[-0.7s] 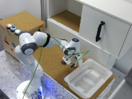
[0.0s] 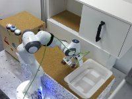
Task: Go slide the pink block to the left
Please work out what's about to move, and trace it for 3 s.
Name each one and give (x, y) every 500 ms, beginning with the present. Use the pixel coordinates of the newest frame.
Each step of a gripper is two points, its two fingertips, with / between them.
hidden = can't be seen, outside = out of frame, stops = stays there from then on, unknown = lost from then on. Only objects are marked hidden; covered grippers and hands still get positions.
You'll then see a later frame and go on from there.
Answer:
gripper: (76, 64)/(76, 64) (76, 62)/(76, 62) (74, 60)/(74, 60) (72, 58)/(72, 58) (69, 55)/(69, 55) (67, 53)/(67, 53) (64, 50)/(64, 50)

